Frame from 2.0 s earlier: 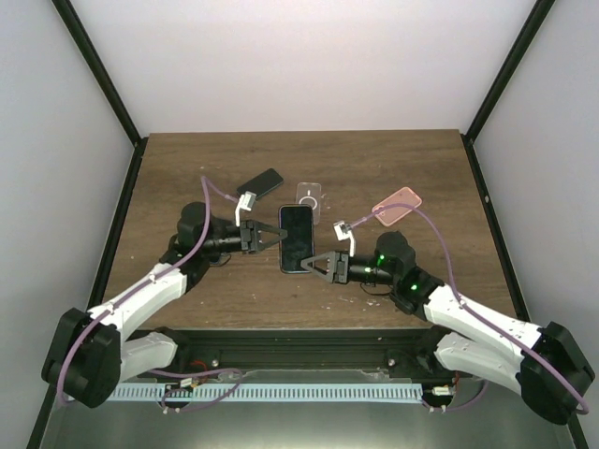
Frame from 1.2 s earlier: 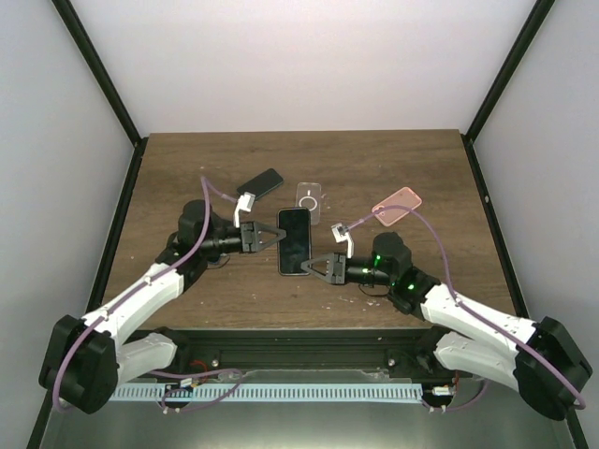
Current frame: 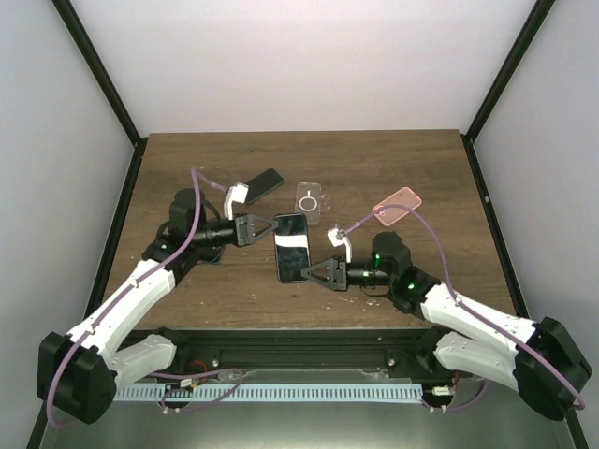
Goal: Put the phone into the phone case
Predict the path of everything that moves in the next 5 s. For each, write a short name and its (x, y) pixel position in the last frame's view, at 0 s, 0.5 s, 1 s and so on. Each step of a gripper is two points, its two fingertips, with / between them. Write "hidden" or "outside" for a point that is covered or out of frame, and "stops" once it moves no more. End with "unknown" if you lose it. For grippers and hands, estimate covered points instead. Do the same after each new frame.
phone in black case: (292, 248) (306, 253) (334, 250) (343, 248) stops
blue-edged phone: (214, 240) (214, 240) (214, 240) (214, 240) (214, 240) (214, 240) (214, 240) (216, 241) (227, 241) (238, 242) (237, 242)
robot's left gripper: (276, 223)/(276, 223) (262, 220)/(279, 221) (250, 230)/(272, 228) (244, 234)/(268, 229) (234, 237)/(258, 226) (202, 236)/(226, 218) (187, 232)/(212, 215) (196, 236)/(219, 218) (219, 246)/(240, 231) (219, 251)/(243, 235) (208, 250)/(231, 232)
robot's right gripper: (302, 273)/(303, 272) (313, 274)/(315, 274) (338, 266)/(340, 267) (347, 261)/(351, 264) (349, 252)/(367, 260) (350, 237)/(373, 247) (349, 232)/(372, 240) (346, 229)/(363, 237) (339, 220)/(351, 225) (319, 211)/(330, 214) (314, 210)/(322, 212)

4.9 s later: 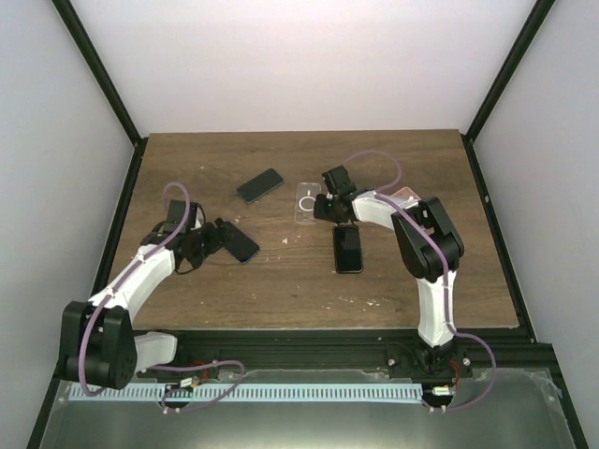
clear case with white ring: (308, 203) (306, 209) (296, 252) (289, 261) (285, 268) stops
robot's left gripper: (209, 251)/(232, 233) (205, 255)/(226, 236) (207, 251)/(226, 230) (211, 253)/(229, 233) (213, 246)/(231, 226) (223, 248)/(243, 227) (223, 253)/(243, 233) (224, 252)/(244, 232) (224, 254)/(244, 231) (227, 253)/(247, 230) (229, 253)/(248, 231)
robot's right gripper: (315, 211)/(324, 213) (318, 220)/(318, 220) (306, 268)/(306, 268) (292, 280)/(312, 279) (297, 271)/(330, 269) (300, 266)/(334, 264) (304, 264)/(337, 263) (305, 265)/(338, 264) (304, 265)/(338, 264) (307, 266)/(340, 265) (309, 263)/(342, 262)

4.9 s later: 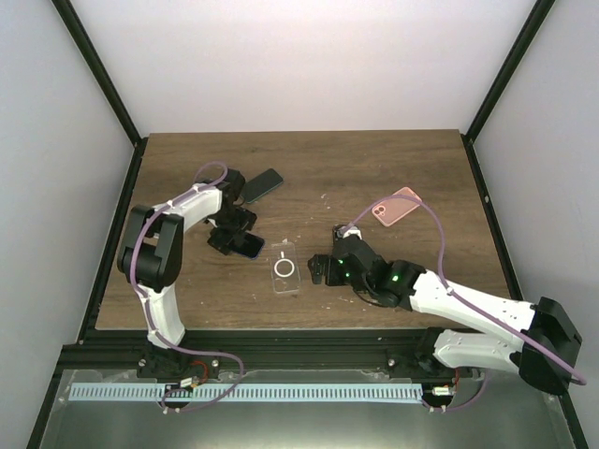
blue-edged phone: (241, 242) (240, 243) (239, 252) (261, 257) (281, 262) (285, 265) stops
robot's left gripper: (229, 253)/(248, 230) (230, 253)/(247, 233) (230, 259)/(246, 241) (246, 261)/(267, 247) (272, 263)/(296, 255) (274, 266)/(298, 261) (273, 269)/(297, 264) (270, 268)/(297, 263) (271, 254)/(296, 248) (250, 258)/(266, 250) (260, 256)/(267, 253)
robot's right gripper: (308, 263)/(341, 262) (310, 263)/(343, 262) (311, 263)/(344, 262) (312, 260)/(345, 260) (314, 261)/(347, 263) (320, 260)/(352, 263) (321, 259)/(354, 262) (321, 260)/(354, 262) (317, 260)/(349, 263) (304, 265)/(316, 265) (299, 258)/(310, 258)

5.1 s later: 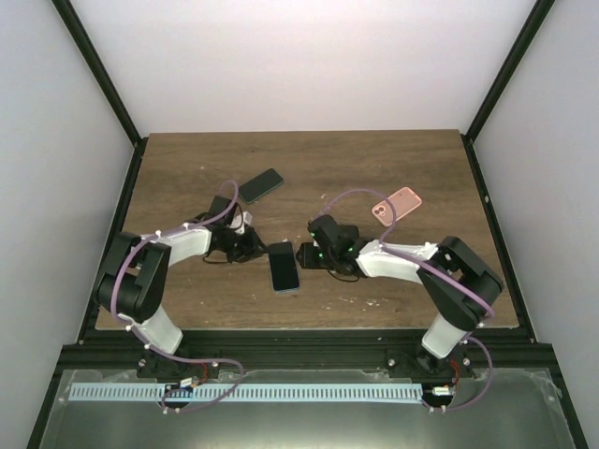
blue-edged phone: (284, 267) (284, 267) (283, 268) (283, 269) (283, 269) (283, 270) (281, 274) (277, 274) (276, 274) (277, 276) (278, 279)
clear case with white ring: (285, 268) (285, 268) (284, 269) (284, 270) (284, 270) (283, 271) (281, 275) stops
robot's left gripper: (262, 253)/(267, 250) (267, 249)/(267, 249) (261, 253)/(270, 248) (264, 263)/(271, 260) (268, 268)/(273, 265) (268, 270)/(272, 267) (267, 274)/(271, 272) (265, 278)/(271, 273) stops
robot's right gripper: (298, 256)/(309, 256) (288, 255)/(296, 255) (289, 255)/(295, 255) (291, 258)/(300, 258) (287, 265)/(302, 265) (280, 263)/(294, 266) (281, 265)/(293, 270) (276, 259)/(285, 264) (277, 260)/(285, 265) (273, 266)/(281, 270) (275, 273)/(284, 276)

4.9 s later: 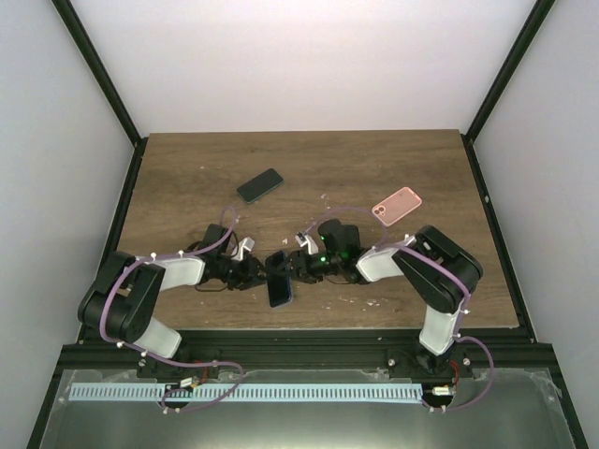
blue-edged phone: (278, 279) (278, 279) (279, 280) (278, 280) (278, 280) (282, 272) (282, 254) (279, 253) (284, 253) (285, 248) (285, 246)
clear case with white ring: (279, 279) (279, 279) (280, 280) (279, 280) (279, 280) (282, 272) (282, 254) (279, 253) (284, 253) (285, 248) (285, 246)
robot's left gripper: (266, 280)/(272, 276) (266, 280)/(273, 276) (267, 280)/(274, 275) (266, 280)/(274, 275) (266, 280)/(274, 275) (260, 262)/(270, 254) (265, 250)/(271, 244) (270, 253)/(271, 250) (276, 252)/(276, 252) (278, 246)/(278, 246) (278, 245)/(278, 244)
robot's right gripper: (275, 272)/(284, 276) (281, 275)/(284, 276) (279, 274)/(287, 277) (283, 276)/(285, 276) (284, 276)/(287, 277) (289, 269)/(290, 270) (293, 251)/(294, 251) (292, 250)/(292, 250) (293, 251)/(295, 252) (293, 270)/(297, 273) (294, 272)/(295, 272)

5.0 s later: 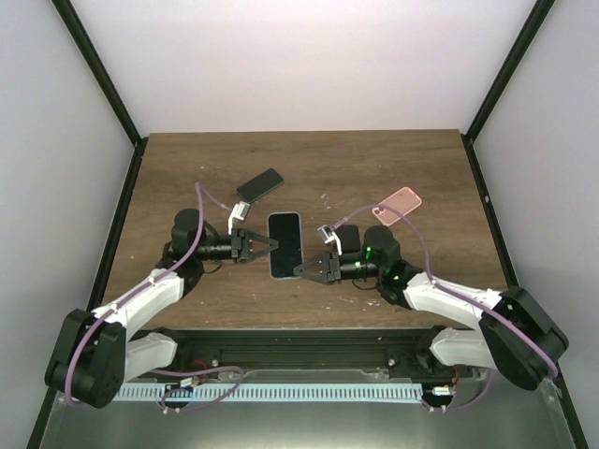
blue-edged phone: (285, 246) (285, 247) (285, 258) (286, 263) (287, 262) (290, 259) (297, 253) stops
clear case with white ring: (285, 246) (285, 247) (285, 258) (286, 263) (287, 262) (290, 259) (297, 253) stops
robot's left gripper: (278, 245)/(278, 244) (277, 246)/(278, 246) (278, 257)/(278, 257) (279, 261)/(279, 261) (280, 260)/(280, 260) (281, 257)/(282, 257) (287, 251)/(288, 250) (300, 245)/(302, 243) (296, 247)/(303, 243) (283, 233)/(302, 225) (236, 183)/(260, 173)
robot's right gripper: (294, 272)/(295, 272) (295, 264)/(301, 265) (295, 239)/(302, 237) (297, 235)/(299, 234) (299, 234)/(300, 234) (299, 235)/(314, 236) (311, 239)/(332, 243) (315, 240)/(337, 244) (317, 238)/(340, 242) (325, 238)/(353, 245) (336, 229)/(365, 238)

